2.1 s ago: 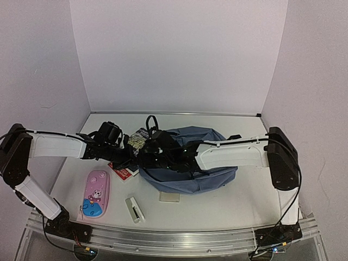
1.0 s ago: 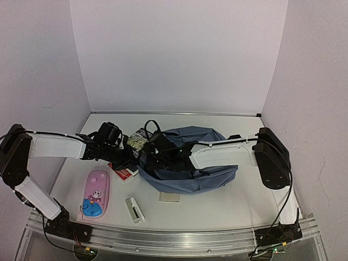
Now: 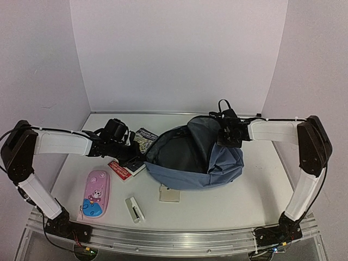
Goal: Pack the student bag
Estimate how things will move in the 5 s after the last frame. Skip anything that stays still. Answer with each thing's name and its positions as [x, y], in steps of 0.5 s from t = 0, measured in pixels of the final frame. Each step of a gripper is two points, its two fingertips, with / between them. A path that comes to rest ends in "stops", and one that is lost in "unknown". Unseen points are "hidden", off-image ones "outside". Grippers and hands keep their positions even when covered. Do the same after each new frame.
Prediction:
blue backpack: [196, 156] [207, 156] [212, 157] [212, 157] [212, 157] [212, 157] [210, 161] [209, 163] stops
robot's left gripper: [145, 160]/[145, 160] [163, 155]/[164, 154] [163, 154]/[165, 153] [159, 154]/[169, 150] [160, 151]/[169, 147] [163, 151]/[165, 150] [157, 152]/[157, 152] [157, 151]/[157, 151] [151, 147]/[160, 143] [126, 138]/[141, 131] [107, 155]/[119, 144]
robot's right gripper: [227, 141]/[228, 141] [242, 142]/[252, 146] [254, 127]/[271, 135] [225, 127]/[246, 133] [215, 142]/[235, 145] [227, 147]/[227, 147] [240, 165]/[240, 165] [238, 173]/[239, 173] [233, 156]/[251, 162] [231, 131]/[250, 139] [178, 129]/[194, 131]

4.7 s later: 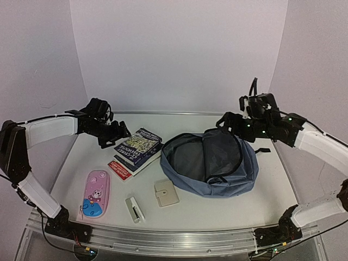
purple 52-Storey Treehouse book: [138, 147] [138, 147] [138, 147] [139, 146] [139, 144] [131, 135] [148, 136] [158, 130] [164, 121] [170, 112] [170, 112]
robot's left gripper: [116, 143]/[131, 135] [109, 153]/[120, 141] [116, 155]/[124, 145] [119, 151]/[124, 146] [120, 143]/[122, 141] [110, 129]/[112, 127] [128, 124]/[129, 122] [131, 123]/[131, 121] [135, 119]/[136, 112] [147, 122]/[146, 114] [151, 114]/[150, 109]
robot's right gripper: [217, 125]/[236, 132] [174, 132]/[190, 135] [179, 132]/[194, 135] [180, 134]/[195, 138] [182, 131]/[197, 135] [176, 129]/[190, 132] [171, 130]/[182, 133] [173, 133]/[178, 137] [180, 127]/[180, 128] [189, 111]/[189, 113] [189, 111]/[189, 113]

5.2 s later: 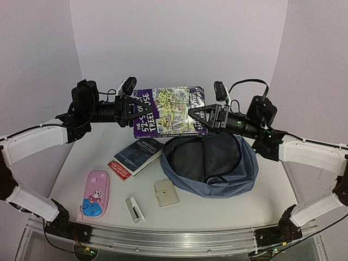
blue backpack: [210, 164] [210, 164] [210, 164] [210, 164] [218, 162] [225, 160] [226, 159] [226, 159] [225, 160] [224, 160] [222, 163]
purple 52-Storey Treehouse book: [170, 112] [168, 121] [163, 132] [165, 139] [177, 143] [192, 148] [203, 149] [215, 153] [220, 155] [219, 156] [216, 158]
robot's left gripper: [153, 114]/[153, 109] [153, 119]/[153, 116] [149, 132]/[151, 129] [152, 138]/[153, 135] [158, 148]/[160, 145] [181, 147]/[182, 144] [191, 147]/[193, 145] [208, 153]/[210, 151] [212, 152]/[215, 150] [200, 160]/[209, 155] [180, 140]/[194, 135]
robot's right gripper: [189, 112]/[189, 113] [189, 114]/[197, 121] [226, 128]/[245, 136] [231, 151]/[245, 156] [240, 139]/[240, 139] [240, 129]/[240, 129] [235, 125]/[235, 125] [232, 123]/[232, 123] [224, 124]/[224, 124] [222, 125]/[222, 125] [235, 135]/[236, 135]

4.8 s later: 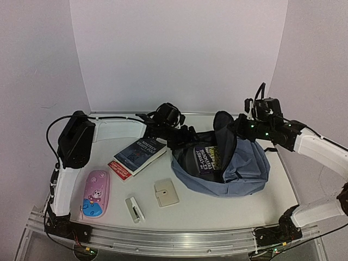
robot's left gripper: [186, 146]/[199, 141] [152, 136]/[167, 130] [116, 145]/[133, 138] [111, 147]/[126, 141] [117, 149]/[130, 142] [119, 153]/[131, 146] [121, 154]/[133, 147] [121, 154]/[133, 147] [121, 154]/[133, 148] [122, 155]/[134, 148] [114, 153]/[129, 146]
robot's right gripper: [229, 126]/[230, 127] [245, 149]/[245, 149] [238, 145]/[255, 154] [245, 128]/[262, 138] [211, 123]/[226, 133] [158, 144]/[170, 152] [146, 154]/[159, 164] [151, 148]/[163, 158] [153, 147]/[162, 157] [154, 146]/[159, 153] [153, 144]/[155, 146]

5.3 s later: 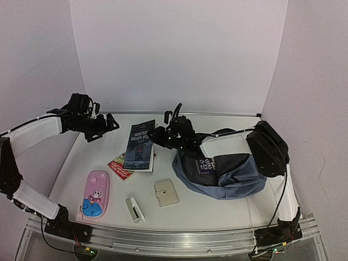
dark blue Nineteen Eighty-Four book: [140, 146] [149, 155] [159, 164] [162, 170] [159, 175] [152, 157] [151, 137] [150, 133] [149, 131] [156, 133] [156, 135]
robot's left gripper: [102, 136]/[119, 127] [112, 126]/[129, 124] [138, 143]/[150, 143] [150, 149]/[153, 148] [152, 153]/[153, 153] [140, 150]/[141, 150] [132, 127]/[134, 125] [133, 123]/[134, 122] [127, 119]/[127, 117] [135, 122]/[135, 120] [136, 120]/[139, 112]
robot's right gripper: [149, 133]/[151, 135] [153, 125]/[156, 124] [161, 142]/[162, 141] [159, 149]/[160, 148] [159, 152]/[161, 151] [174, 123]/[186, 125] [178, 127]/[185, 134] [173, 127]/[179, 135] [174, 128]/[180, 136] [176, 128]/[176, 134] [179, 128]/[178, 129]

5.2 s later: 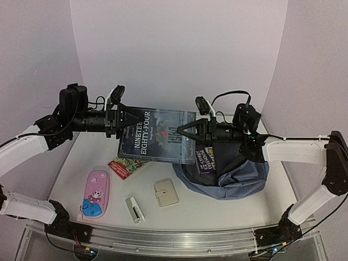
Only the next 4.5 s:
dark blue Nineteen Eighty-Four book: [157, 135] [157, 135] [154, 141] [154, 144] [155, 147] [164, 154] [183, 157] [204, 156] [224, 154] [221, 156]
robot's left gripper: [141, 127]/[144, 118] [143, 131]/[144, 127] [141, 136]/[142, 134] [140, 142]/[141, 140] [141, 144]/[143, 141] [149, 149]/[150, 147] [173, 148]/[174, 146] [195, 149]/[196, 147] [210, 150]/[212, 149] [191, 156]/[206, 151]
robot's right gripper: [178, 130]/[178, 131] [179, 130]/[178, 131] [192, 118]/[194, 125] [237, 120]/[254, 130] [244, 141]/[260, 149] [244, 145]/[244, 145] [248, 124]/[248, 124] [247, 126]/[247, 126] [242, 126]/[242, 126] [240, 126]/[240, 126]

